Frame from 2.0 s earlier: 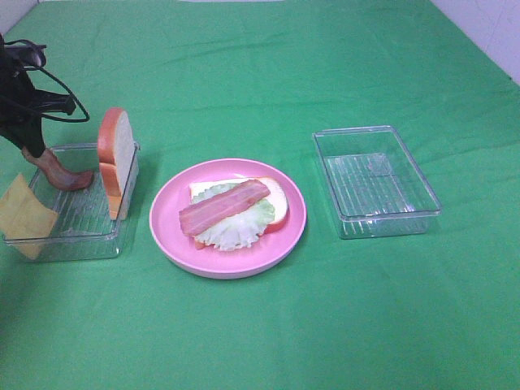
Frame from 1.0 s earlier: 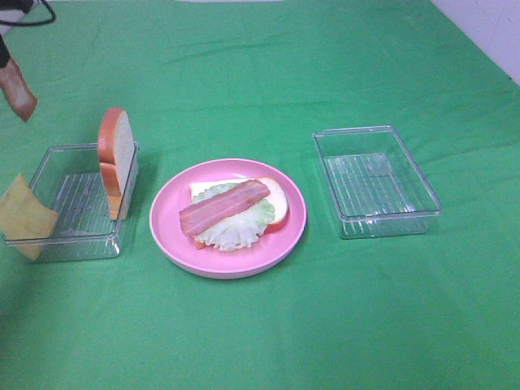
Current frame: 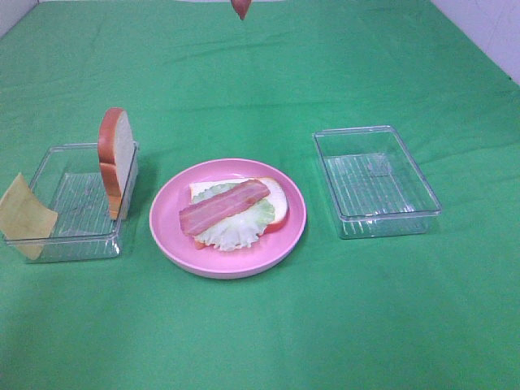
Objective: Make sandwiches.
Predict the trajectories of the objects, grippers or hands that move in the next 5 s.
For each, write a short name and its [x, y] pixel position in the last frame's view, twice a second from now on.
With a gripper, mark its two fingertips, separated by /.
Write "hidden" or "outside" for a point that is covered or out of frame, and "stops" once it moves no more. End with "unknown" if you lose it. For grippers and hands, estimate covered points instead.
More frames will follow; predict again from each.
bacon strip: [239, 2] [270, 83] [293, 160] [264, 196] [250, 198] [236, 199] [230, 203] stops
black robot gripper: outside outside [285, 138]/[291, 140] [252, 171]/[257, 173] [236, 175]/[241, 178] [219, 180]/[225, 184] [182, 159]/[241, 180] [168, 80]/[248, 98] [86, 77]/[177, 83] [19, 85]/[115, 88] [0, 117]/[59, 122]

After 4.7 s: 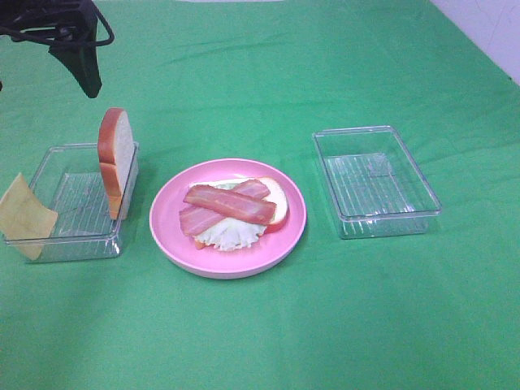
yellow cheese slice: [25, 216] [25, 216] [25, 216] [25, 216] [25, 216] [25, 216] [25, 216] [25, 216] [23, 203] [28, 147] [108, 59]
black robot gripper: [0, 92]/[93, 97] [0, 138]/[29, 142] [0, 177]/[20, 180] [0, 203]/[43, 205] [0, 210]/[46, 213] [0, 220]/[42, 222] [0, 218]/[36, 220] [2, 219]/[19, 220] [6, 206]/[9, 207] [0, 167]/[1, 168] outside

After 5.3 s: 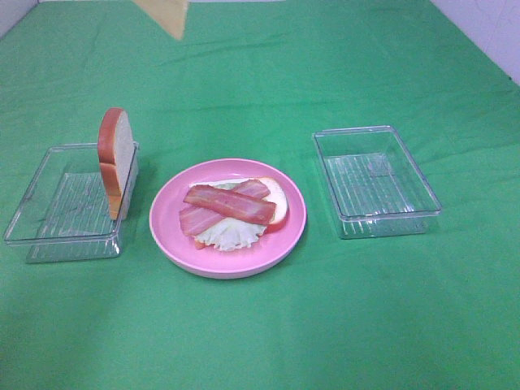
yellow cheese slice: [161, 0] [208, 84] [255, 168] [244, 193] [236, 204] stops
black robot gripper: outside outside [250, 179]/[256, 180] [226, 192]/[232, 195] [197, 194]/[254, 187] [225, 97]/[295, 83] outside outside outside outside [85, 148]/[150, 153]

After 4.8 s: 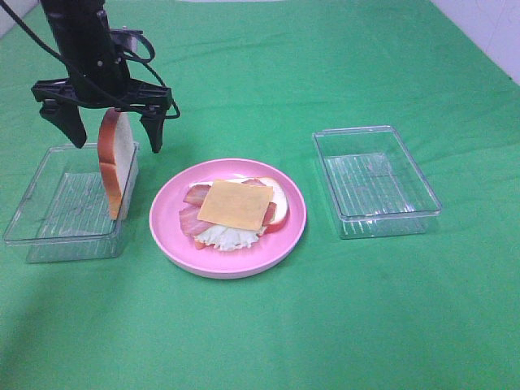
white bread slice: [116, 163] [116, 162] [115, 157] [110, 123] [116, 69] [191, 95] [237, 145] [246, 169] [244, 183] [237, 192] [235, 194]
black robot gripper: [80, 147]/[156, 153] [92, 149]/[140, 154] [102, 147]/[126, 150] [94, 112]/[119, 115] [93, 55]/[122, 56] [166, 84]/[191, 79] [213, 140]/[235, 130] [224, 168]/[245, 155] [227, 177]/[247, 164] [185, 184]/[230, 166] [79, 149]/[139, 141]

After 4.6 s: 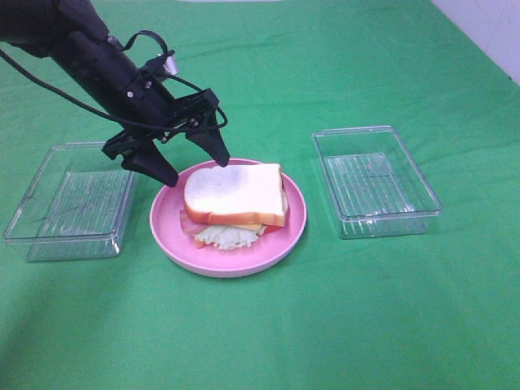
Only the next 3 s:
black robot gripper: [174, 186]/[225, 166] [55, 140]/[118, 134] outside outside outside outside outside

